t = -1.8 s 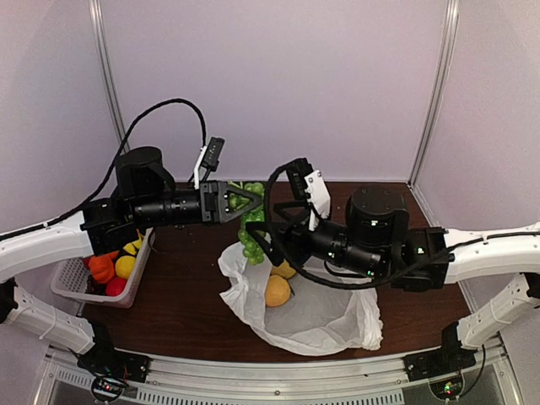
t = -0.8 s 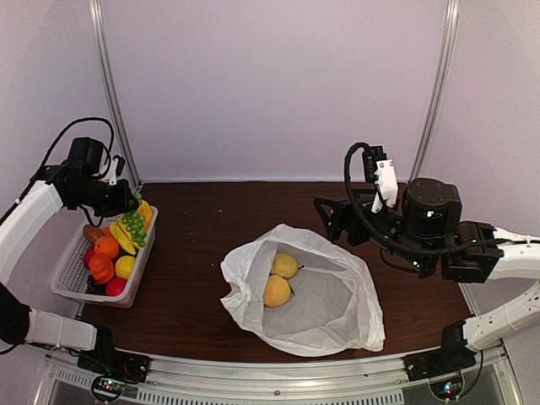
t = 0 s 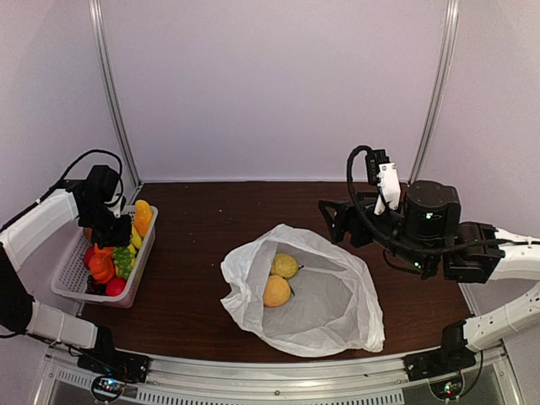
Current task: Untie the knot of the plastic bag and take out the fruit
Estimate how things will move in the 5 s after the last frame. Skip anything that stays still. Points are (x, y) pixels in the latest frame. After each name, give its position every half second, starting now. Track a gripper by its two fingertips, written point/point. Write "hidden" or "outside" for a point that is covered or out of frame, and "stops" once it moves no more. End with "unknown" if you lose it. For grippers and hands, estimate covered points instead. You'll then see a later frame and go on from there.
robot's left gripper: (123, 244)/(128, 243) (113, 241)/(139, 239) (122, 222)/(147, 219) (178, 230)/(193, 233) (219, 254)/(232, 261) (235, 258)/(246, 263) (243, 262)/(243, 262) (242, 263)/(242, 263) (243, 265)/(243, 265) stops
robot's right gripper: (321, 203)/(357, 196) (320, 204)/(357, 196) (317, 219)/(344, 204) (284, 274)/(305, 251) (270, 310)/(289, 288) (279, 320)/(296, 302) (284, 318)/(299, 304) (280, 301)/(300, 289) (268, 285)/(292, 274) (262, 290)/(290, 278) (264, 287)/(285, 278)

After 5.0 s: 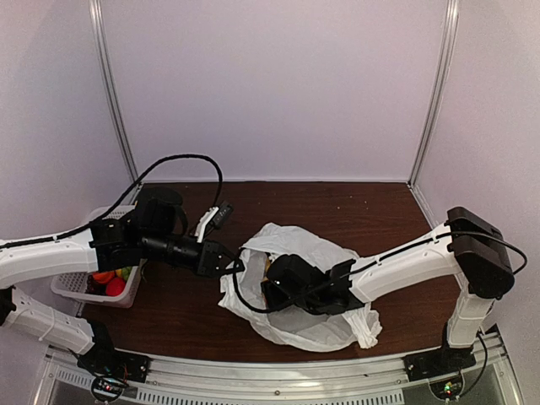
yellow-orange peach: (274, 289) (272, 289) (273, 288) (289, 236) (283, 212) (271, 211) (261, 218) (252, 222) (196, 211) (131, 209) (109, 217)
robot's left gripper: (245, 267)/(245, 267) (244, 262)/(244, 262) (239, 256)/(245, 257) (222, 206)/(240, 207) (261, 209)/(271, 206) (269, 209)/(273, 202) (270, 212)/(273, 207) (269, 212)/(272, 207) (204, 196)/(215, 189) (126, 206)/(144, 198) (97, 216)/(114, 206)
robot's right gripper: (264, 287)/(286, 278) (260, 286)/(280, 275) (266, 289)/(286, 274) (284, 235)/(307, 222) (278, 206)/(303, 190) (264, 214)/(288, 195) (252, 226)/(278, 203) (249, 229)/(292, 193) (296, 201)/(338, 180) (337, 190)/(376, 184) (341, 197)/(380, 192)

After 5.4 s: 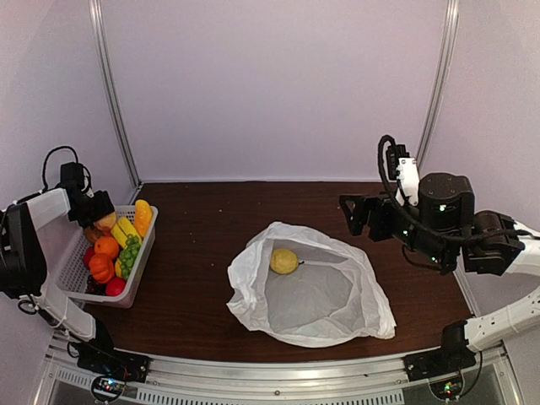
robot's left gripper: (96, 218)/(113, 208) (93, 218)/(115, 205) (90, 218)/(113, 205) (82, 203)/(107, 190) (141, 200)/(164, 199) (202, 241)/(216, 250) (229, 263)/(243, 273) (246, 276)/(247, 276) (245, 272)/(245, 272) (246, 271)/(246, 271) (251, 265)/(251, 265)
robot's right gripper: (341, 198)/(380, 195) (340, 203)/(379, 199) (341, 204)/(379, 201) (341, 207)/(376, 199) (318, 246)/(341, 226) (293, 296)/(316, 268) (283, 316)/(307, 288) (285, 320)/(308, 294) (290, 306)/(312, 286) (281, 273)/(307, 262) (271, 267)/(303, 257)

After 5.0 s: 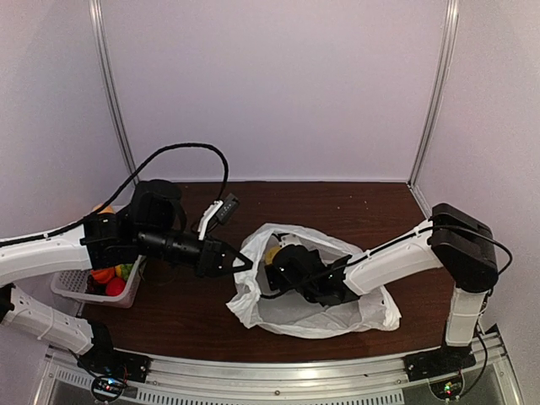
yellow pear: (278, 257) hidden hidden (273, 250) (276, 260) (277, 273) (296, 236) (289, 214) (274, 214) (265, 220) (264, 222)
white plastic bag: (308, 283) (305, 280) (305, 273) (303, 270) (302, 265) (300, 262) stops
robot's left gripper: (251, 266)/(251, 266) (252, 265)/(252, 265) (253, 265)/(253, 265) (249, 261)/(249, 261) (246, 251)/(246, 251) (251, 254)/(251, 254) (237, 238)/(255, 240) (250, 199)/(261, 201) (264, 211)/(275, 209) (264, 215)/(275, 212) (265, 216)/(274, 214)
robot's right gripper: (270, 267)/(303, 257) (264, 262)/(296, 252) (265, 257)/(287, 249) (269, 260)/(288, 252) (273, 273)/(292, 261) (273, 284)/(294, 270) (291, 249)/(315, 236) (287, 226)/(312, 209) (268, 233)/(293, 211) (260, 241)/(284, 215) (259, 243)/(286, 215)

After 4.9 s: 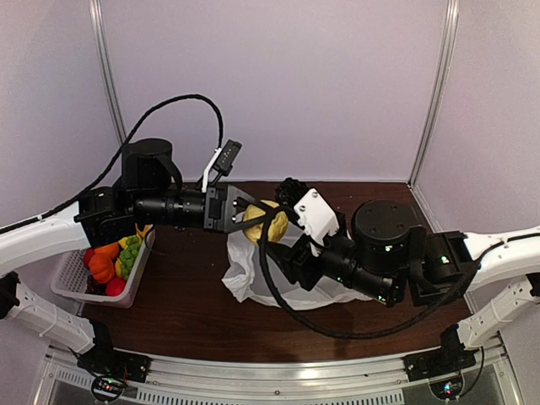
yellow pear: (265, 223) (257, 218) (196, 199) (130, 208) (89, 240) (73, 262) (73, 281) stops
robot's left gripper: (265, 216)/(274, 214) (256, 210)/(265, 208) (177, 171)/(188, 163) (114, 213)/(128, 199) (79, 245)/(93, 227) (60, 268)/(75, 248) (57, 274)/(76, 248) (70, 251)/(92, 231) (118, 204)/(145, 201) (97, 195)/(127, 194) (82, 202)/(113, 199)
robot's right gripper: (260, 241)/(285, 216) (256, 245)/(294, 208) (308, 197)/(351, 176) (364, 182)/(404, 176) (373, 183)/(411, 180) (378, 190)/(416, 186) (377, 191)/(414, 188) (378, 193)/(415, 189) (399, 197)/(432, 201) (431, 192)/(461, 199) (434, 192)/(464, 198)

